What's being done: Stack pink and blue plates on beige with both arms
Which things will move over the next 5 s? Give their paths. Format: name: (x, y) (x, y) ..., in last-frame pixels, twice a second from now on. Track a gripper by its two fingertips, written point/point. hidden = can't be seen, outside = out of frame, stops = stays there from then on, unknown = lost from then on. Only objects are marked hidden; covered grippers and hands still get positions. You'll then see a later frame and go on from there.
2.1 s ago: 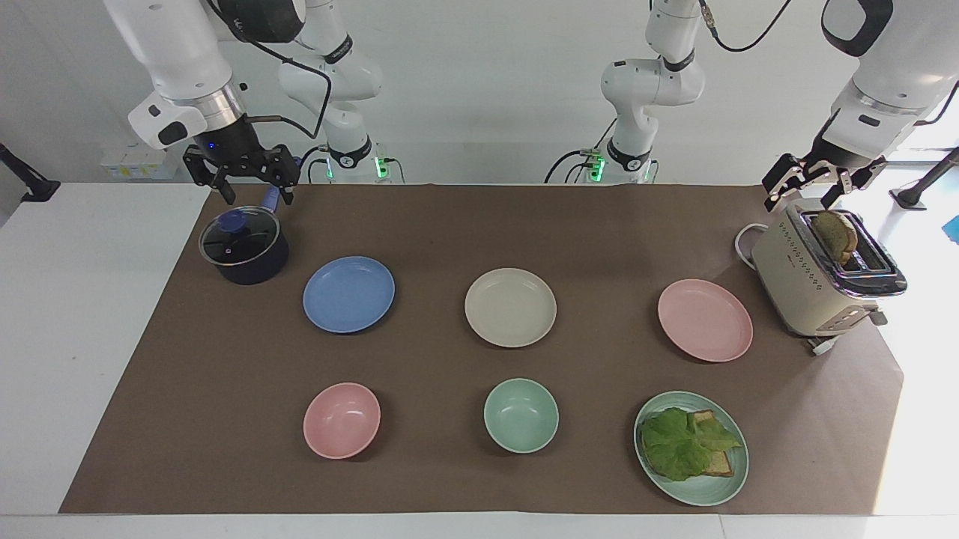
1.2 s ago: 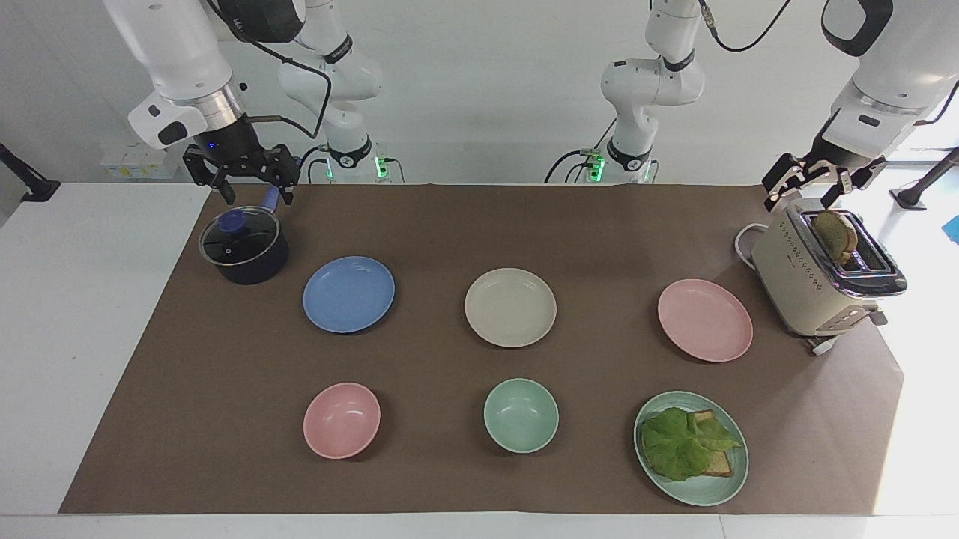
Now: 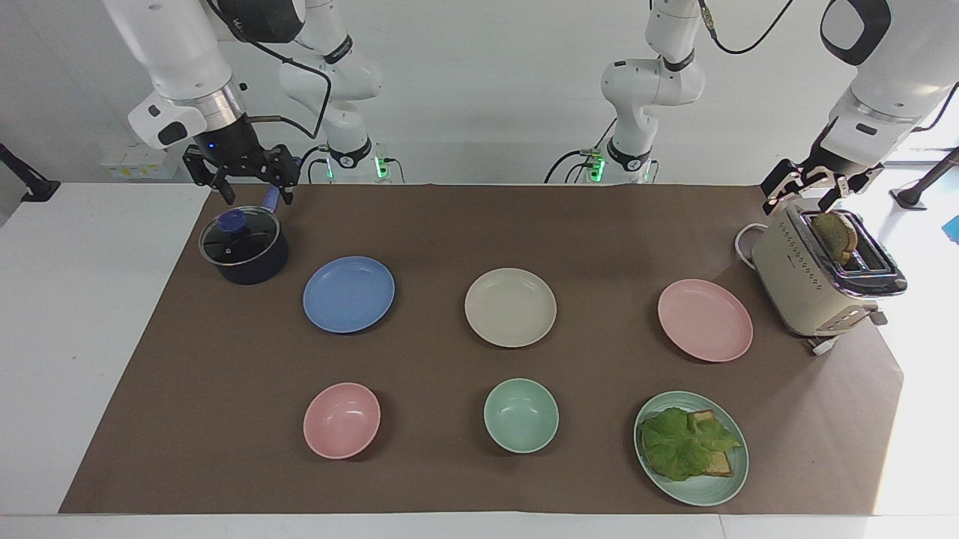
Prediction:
pink plate: (704, 320) (704, 320) (704, 320) (704, 320) (704, 320) (703, 313) (700, 301) (656, 279) (560, 278) (517, 296) (509, 304)
robot's left gripper: (771, 211)/(823, 207) (757, 253)/(803, 248) (745, 293)/(785, 286) (730, 309)/(768, 302) (729, 310)/(752, 305) (726, 307)/(741, 303) (743, 290)/(745, 290) (711, 263)/(713, 263) (602, 264)/(604, 264) (556, 286)/(559, 285) (553, 292)/(583, 288)

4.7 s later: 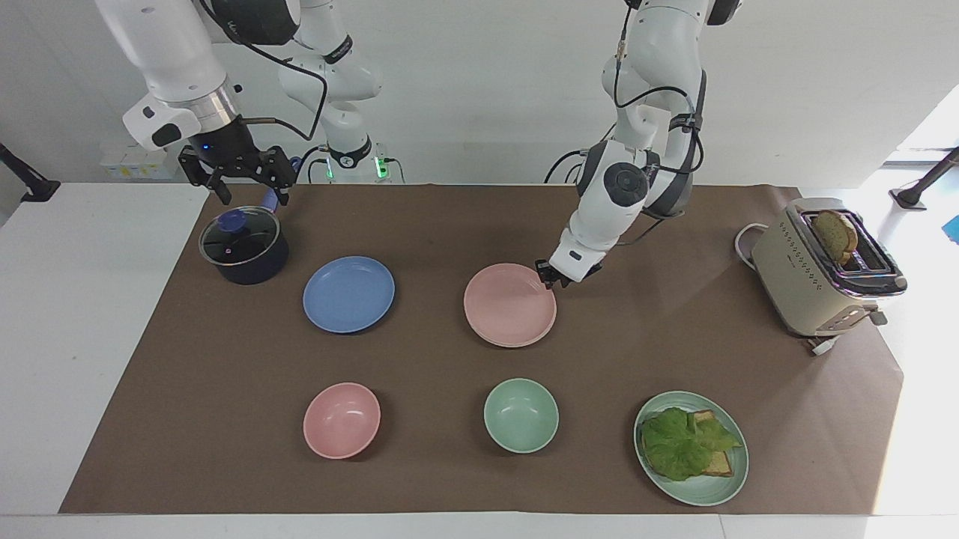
blue plate: (349, 293) (349, 293) (349, 293) (349, 293) (349, 293) (351, 293) (355, 296) (363, 297) (399, 290) (446, 292) (485, 297)
robot's left gripper: (548, 287)/(561, 286) (582, 302)/(620, 295) (686, 282)/(728, 280) (736, 229)/(789, 231) (745, 212)/(799, 214) stops
robot's right gripper: (229, 200)/(283, 201) (229, 200)/(283, 201) (227, 215)/(280, 215) (252, 270)/(298, 270) (276, 307)/(318, 305) (299, 305)/(313, 303) (307, 302)/(310, 301) (315, 300)/(317, 300) (346, 291)/(348, 291) (400, 293)/(402, 293) (439, 298)/(441, 297)

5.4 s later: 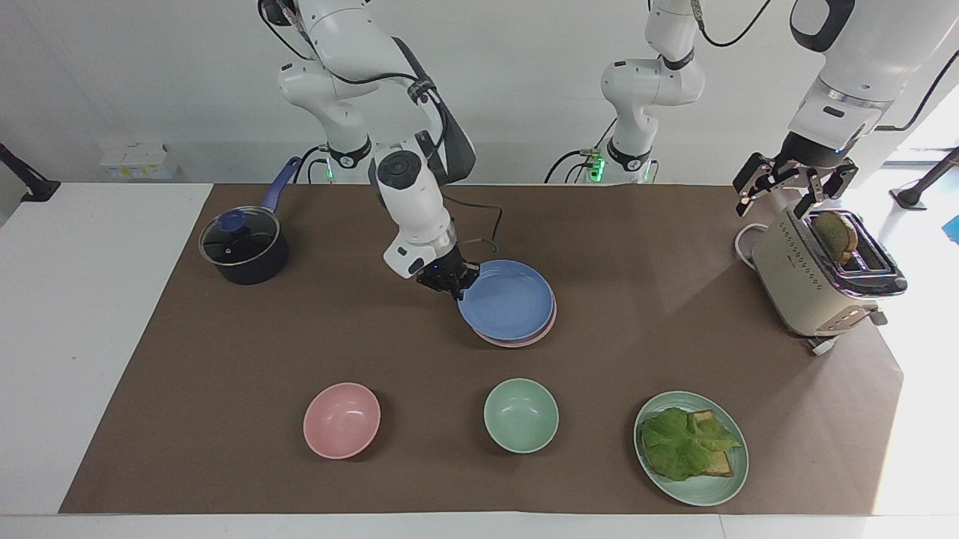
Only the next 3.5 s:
robot's right gripper: (458, 298)/(460, 298) (458, 297)/(468, 296) (441, 297)/(481, 293) (367, 305)/(412, 305) (268, 272)/(317, 273) (238, 227)/(291, 229) (238, 209)/(292, 212) (240, 206)/(294, 207)

